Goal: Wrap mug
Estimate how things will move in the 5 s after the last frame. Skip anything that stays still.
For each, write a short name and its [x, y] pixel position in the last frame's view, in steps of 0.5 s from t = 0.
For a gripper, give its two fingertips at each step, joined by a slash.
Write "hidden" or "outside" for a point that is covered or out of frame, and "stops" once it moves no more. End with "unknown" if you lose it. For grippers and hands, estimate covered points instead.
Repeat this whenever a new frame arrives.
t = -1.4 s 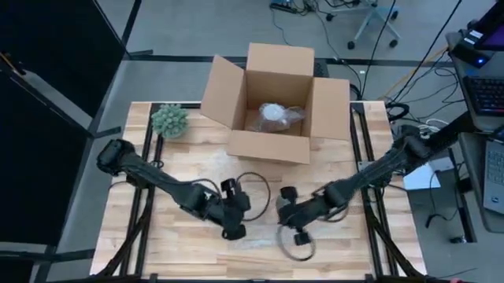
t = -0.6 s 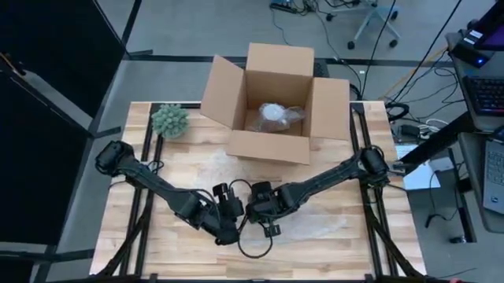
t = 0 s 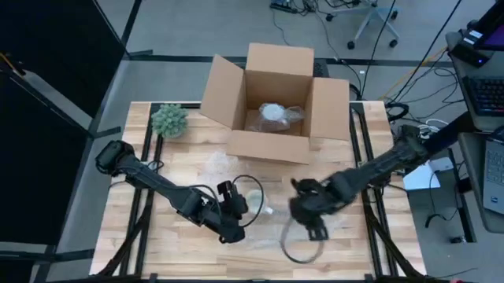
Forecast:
left gripper: [243, 211]/[240, 200] [247, 209]/[244, 201] [250, 208]/[249, 202] [254, 207]/[253, 203] stops
right gripper: [293, 199]/[296, 215] [303, 206]/[305, 221] [312, 213]/[313, 227] [322, 220]/[322, 233] [316, 224]/[315, 238] [321, 242]/[321, 254] [321, 247]/[324, 250] [323, 221]/[325, 226] [331, 235]/[332, 246] [330, 244]/[332, 251] [330, 253]/[332, 256]

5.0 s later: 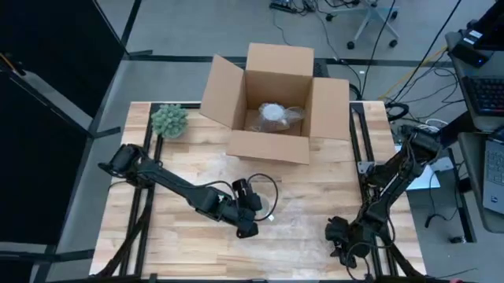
clear bubble wrap sheet: [265, 209] [258, 209] [251, 209] [246, 208] [245, 208] [245, 208] [246, 207] [244, 207] stops
left gripper: [254, 208]/[253, 204] [249, 207]/[251, 199] [243, 207]/[249, 194] [240, 207]/[247, 194] [243, 208]/[248, 200] [251, 209]/[251, 203] [252, 208]/[252, 204] [251, 209]/[251, 203] [241, 209]/[242, 198] [224, 205]/[228, 194] [244, 207]/[245, 200]
right gripper: [330, 253]/[332, 256] [305, 227]/[306, 230] [279, 202]/[281, 204] [258, 187]/[260, 190] [253, 188]/[252, 194] [261, 191]/[261, 203] [266, 200]/[272, 216] [260, 208]/[264, 222] [256, 212]/[258, 219] stops

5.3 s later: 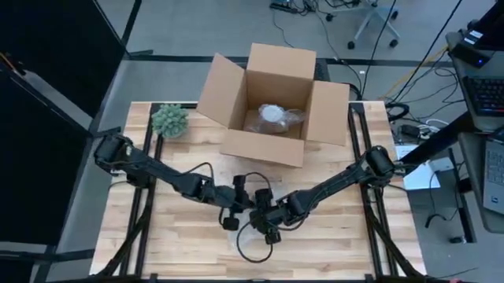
right gripper: [254, 213]/[255, 218] [266, 200]/[267, 207] [269, 194]/[270, 204] [267, 194]/[268, 207] [265, 194]/[266, 210] [260, 195]/[261, 207] [254, 197]/[256, 204] [263, 192]/[264, 201] [270, 189]/[271, 200] [262, 196]/[264, 204] [259, 195]/[261, 203]

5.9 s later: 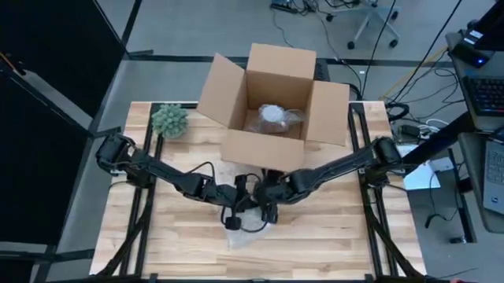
right gripper: [254, 194]/[255, 200] [257, 186]/[258, 194] [257, 183]/[259, 192] [251, 194]/[253, 201] [256, 192]/[259, 202] [252, 198]/[254, 205] [254, 195]/[256, 202] [260, 194]/[263, 205] [257, 198]/[260, 208] [253, 199]/[256, 206] [264, 201]/[266, 211]

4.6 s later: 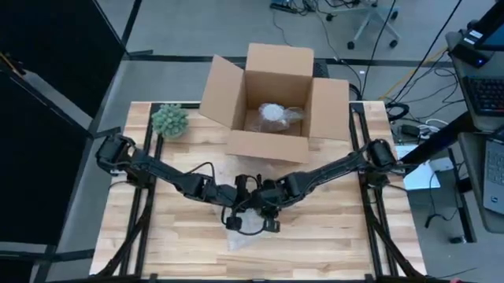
left gripper: [258, 207]/[257, 204] [258, 206]/[257, 204] [258, 206]/[257, 203] [253, 207]/[254, 200] [243, 205]/[246, 196] [223, 199]/[227, 186] [216, 193]/[220, 181] [216, 188]/[216, 175] [216, 182]/[212, 169] [212, 180]/[209, 167] [211, 178]/[209, 170]
right gripper: [253, 199]/[255, 206] [266, 201]/[269, 212] [275, 205]/[275, 217] [275, 209]/[274, 218] stops

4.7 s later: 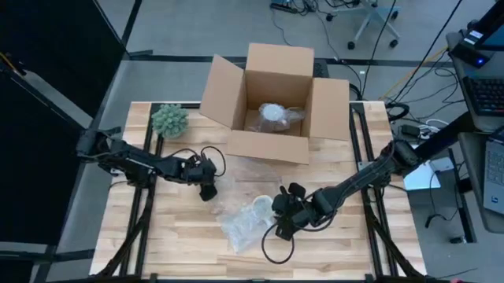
left gripper: [211, 179]/[208, 167] [211, 177]/[209, 171] [209, 172]/[208, 169] [212, 175]/[211, 172] [220, 185]/[220, 182] [233, 197]/[232, 194] [245, 206]/[244, 203] [257, 215]/[256, 212] stops
right gripper: [272, 211]/[273, 216] [272, 211]/[273, 216] [272, 211]/[273, 216] [272, 211]/[273, 216] [271, 211]/[272, 216] [270, 211]/[271, 216] [269, 211]/[270, 216] [268, 211]/[269, 216] [268, 211]/[269, 216] [271, 204]/[269, 223] [257, 193]/[261, 209]

